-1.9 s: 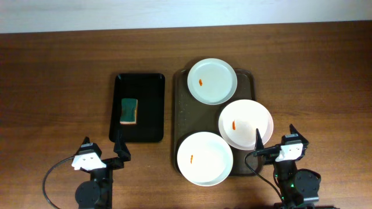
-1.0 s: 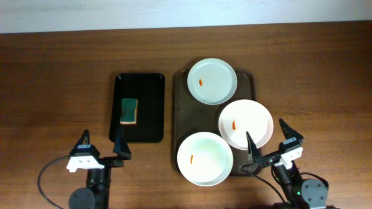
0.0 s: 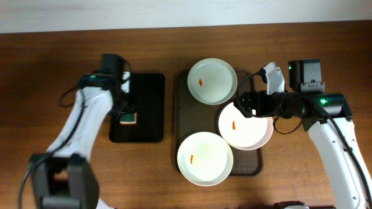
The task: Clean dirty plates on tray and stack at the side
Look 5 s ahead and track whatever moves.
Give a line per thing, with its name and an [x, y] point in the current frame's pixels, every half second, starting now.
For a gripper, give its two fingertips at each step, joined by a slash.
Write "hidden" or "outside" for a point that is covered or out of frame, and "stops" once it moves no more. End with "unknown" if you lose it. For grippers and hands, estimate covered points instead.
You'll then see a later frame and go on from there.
green and yellow sponge: [129, 111] [129, 111] [138, 106] [137, 108] [136, 114] [141, 113] [141, 109] [141, 100] [146, 95] [159, 87] [179, 90]
pale grey-blue plate: [212, 81] [212, 81] [212, 81] [212, 81] [212, 81] [212, 81] [212, 81] [214, 82] [216, 85] [208, 94] [207, 94]
robot's left gripper: [122, 106]/[136, 105] [130, 110]/[130, 110] [129, 106]/[142, 105] [136, 109]/[136, 109] [137, 110]/[137, 110] [137, 105]/[146, 105] [143, 103]/[143, 103] [142, 94]/[142, 94] [148, 89]/[148, 89] [161, 80]/[161, 80] [203, 91]/[203, 91]
robot's right gripper: [235, 102]/[257, 100] [235, 103]/[257, 101] [235, 103]/[256, 102] [235, 103]/[256, 102] [235, 103]/[256, 102] [237, 102]/[255, 100] [237, 84]/[250, 84] [236, 85]/[239, 85] [234, 87]/[245, 89] [231, 95]/[231, 95] [230, 96]/[230, 96]

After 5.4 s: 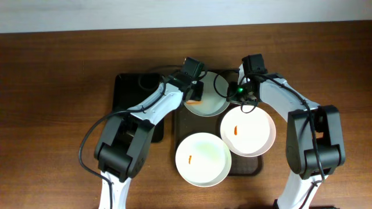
green and yellow sponge: [195, 93] [161, 97] [134, 102] stops
pale grey-blue plate: [207, 93] [206, 97] [205, 99] [202, 92] [179, 87] [157, 82] [214, 90] [291, 100] [314, 108] stops
pale pink plate: [248, 131] [248, 131] [248, 131] [249, 132] [249, 132] [249, 132] [249, 132] [249, 132] [249, 132] [247, 117] [217, 106]
robot's left gripper: [194, 86]/[194, 86] [172, 73]/[172, 73] [133, 96]/[135, 96] [81, 82]/[114, 77] [71, 90]/[105, 83] [56, 91]/[95, 83] [61, 84]/[99, 77] [76, 82]/[110, 76] [80, 82]/[113, 76] [83, 81]/[116, 76] [91, 81]/[123, 76]
robot's right gripper: [230, 98]/[230, 98] [228, 100]/[228, 100] [229, 100]/[229, 100] [227, 77]/[227, 77] [168, 78]/[168, 78] [166, 77]/[166, 76] [204, 79]/[205, 79] [318, 103]/[318, 103] [299, 99]/[310, 110] [275, 131]/[275, 131] [236, 101]/[236, 101]

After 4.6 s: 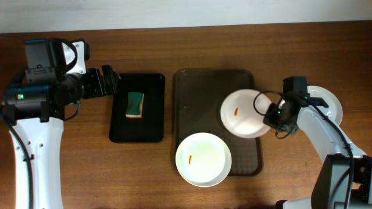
green and yellow sponge: [135, 105] [135, 105] [135, 105] [136, 105] [136, 106] [137, 106] [147, 95] [196, 88] [195, 96] [189, 97] [141, 92]
pale pink plate: [247, 113] [209, 104] [209, 104] [209, 104] [209, 104] [209, 104] [210, 104] [210, 106] stops
robot's left gripper: [83, 81]/[116, 76] [93, 82]/[124, 77] [121, 95]/[135, 95] [132, 102]/[140, 102] [135, 111]/[135, 111] [134, 106]/[140, 106] [144, 94]/[144, 94] [198, 86]/[198, 86] [205, 104]/[205, 104] [184, 94]/[184, 94] [130, 83]/[130, 83]
robot's right gripper: [270, 122]/[271, 122] [233, 100]/[240, 101] [232, 106]/[239, 106] [232, 106]/[239, 106] [232, 106]/[239, 106] [231, 105]/[240, 105] [233, 105]/[238, 104] [233, 104]/[233, 104] [233, 105]/[233, 105] [232, 108]/[232, 108] [233, 108]/[233, 108]

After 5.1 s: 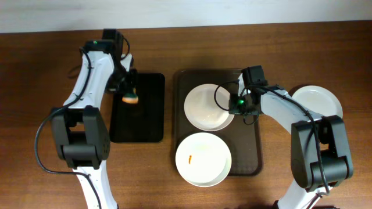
green and yellow sponge: [130, 92] [132, 105] hidden hidden hidden [132, 105] stops
pale pink plate: [210, 107] [212, 104] [149, 99] [131, 88] [172, 80] [262, 82] [293, 97] [317, 110] stops
cream white plate: [203, 160] [203, 161] [203, 161] [203, 161] [203, 161] [203, 161] [203, 161] [205, 156] [213, 133] [216, 123] [216, 124]
robot's left gripper: [132, 88]/[132, 88] [106, 82]/[135, 81] [42, 100]/[75, 86] [42, 100]/[75, 86] [42, 100]/[75, 86] [42, 100]/[75, 86] [45, 100]/[77, 85] [62, 99]/[91, 84] [64, 97]/[93, 84] [101, 88]/[125, 86] [137, 106]/[137, 106]
robot's right gripper: [233, 108]/[233, 108] [235, 98]/[235, 98] [155, 83]/[155, 83] [147, 72]/[147, 72] [170, 84]/[170, 84] [311, 97]/[311, 97] [330, 107]/[339, 121] [225, 147]/[238, 145] [238, 123]/[238, 123] [236, 119]/[247, 119] [236, 120]/[247, 120]

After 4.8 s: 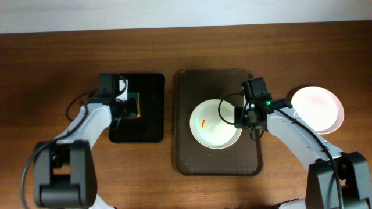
green and yellow sponge: [132, 105] [134, 111] [137, 113] [138, 109] [151, 106] [171, 102] [192, 99] [205, 106] [203, 110] [164, 93] [140, 98]
cream white plate: [216, 124] [216, 124] [216, 124] [216, 124] [216, 122] [216, 119] [216, 116] [217, 116] [214, 116] [215, 119] [245, 111]
robot's left gripper: [126, 106]/[134, 105] [125, 95]/[145, 96] [138, 108]/[139, 108] [137, 102]/[141, 102] [129, 100]/[144, 99] [140, 109]/[140, 109] [165, 90]/[165, 90] [218, 110]/[218, 110] [197, 104]/[197, 104] [175, 82]/[175, 82] [133, 101]/[143, 100]
robot's right gripper: [236, 119]/[247, 120] [237, 120]/[247, 121] [236, 121]/[247, 121] [237, 121]/[247, 122] [237, 122]/[247, 122] [237, 120]/[248, 121] [240, 116]/[240, 116] [240, 119]/[240, 119] [239, 121]/[239, 121] [240, 123]/[240, 123] [257, 113]/[257, 113]

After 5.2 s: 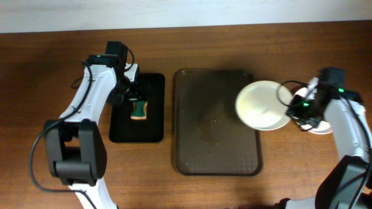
cream white plate: [264, 105] [221, 108] [177, 111] [155, 104] [138, 94] [170, 86] [236, 80] [287, 86] [317, 110] stops
robot's left gripper: [125, 98]/[151, 96] [121, 88]/[148, 86] [70, 90]/[102, 80] [70, 91]/[102, 81] [70, 92]/[103, 81] [70, 92]/[103, 81] [70, 91]/[102, 81] [70, 91]/[102, 81] [94, 85]/[126, 81] [83, 103]/[121, 103] [66, 161]/[109, 161]
robot's right gripper: [289, 114]/[289, 114] [322, 116]/[322, 116] [198, 103]/[198, 103] [174, 80]/[174, 80] [145, 77]/[145, 77] [147, 68]/[148, 68] [201, 76]/[201, 76] [341, 120]/[341, 121] [294, 93]/[305, 101] [244, 96]/[274, 84] [275, 117]/[313, 109]

